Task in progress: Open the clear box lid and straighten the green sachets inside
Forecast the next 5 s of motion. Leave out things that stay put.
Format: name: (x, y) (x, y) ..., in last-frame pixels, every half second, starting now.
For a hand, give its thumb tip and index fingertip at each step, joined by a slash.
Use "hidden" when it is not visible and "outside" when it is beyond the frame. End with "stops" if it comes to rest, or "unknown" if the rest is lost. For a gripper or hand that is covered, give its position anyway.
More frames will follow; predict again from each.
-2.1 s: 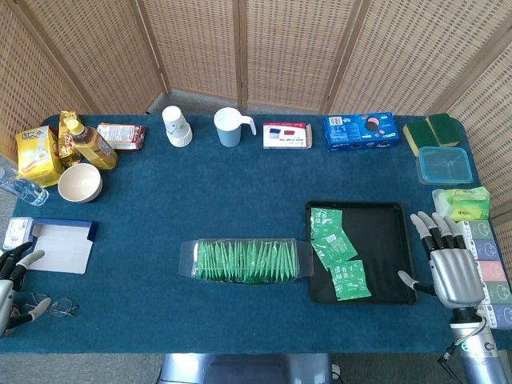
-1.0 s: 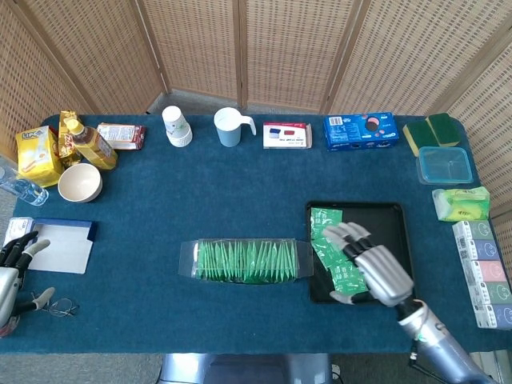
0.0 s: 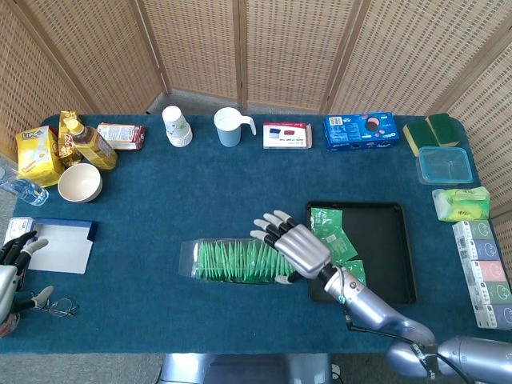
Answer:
clear lidded box of green sachets: (246, 260) (246, 259) (246, 259) (246, 256) (247, 247) (251, 241) (251, 237) stops
green sachet: (261, 261) (261, 261) (261, 261) (262, 258) (264, 253) stops
green sachet: (266, 261) (266, 261) (266, 261) (266, 258) (269, 253) stops
left robot hand: (52, 288)/(47, 241) (51, 288)/(46, 241) (49, 289)/(44, 243) (48, 290)/(43, 243) stops
right robot hand: (276, 278)/(251, 233) (272, 272)/(249, 228) (269, 256)/(250, 218) (270, 234)/(255, 210) (272, 218)/(266, 210) (277, 211)/(273, 206) (284, 205)/(271, 180) (277, 212)/(259, 182) (270, 256)/(244, 228) (275, 262)/(247, 241) (276, 264)/(248, 246)

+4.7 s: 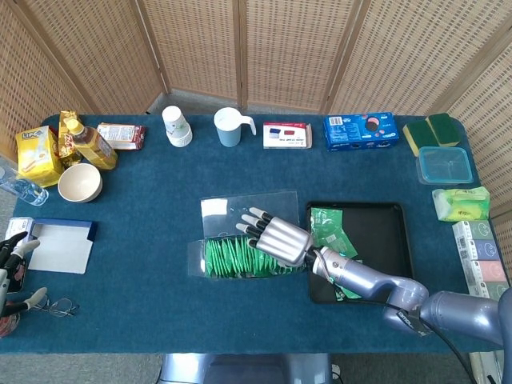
green sachet: (268, 253) (268, 253) (267, 253) (266, 253) (264, 255) (263, 257) (261, 257) (264, 255) (273, 246) (303, 228) (341, 227)
green sachet: (273, 253) (273, 253) (271, 253) (270, 253) (268, 254) (266, 256) (265, 256) (267, 252) (276, 242) (304, 218) (344, 219)
right robot hand: (278, 263)/(249, 244) (275, 264)/(248, 247) (270, 263)/(245, 248) (267, 261)/(244, 248) (263, 259)/(245, 249) (258, 257)/(246, 250) (256, 256)/(248, 251) (262, 249)/(255, 245) (276, 236)/(270, 230) (314, 219)/(308, 209) (356, 220)/(348, 208)

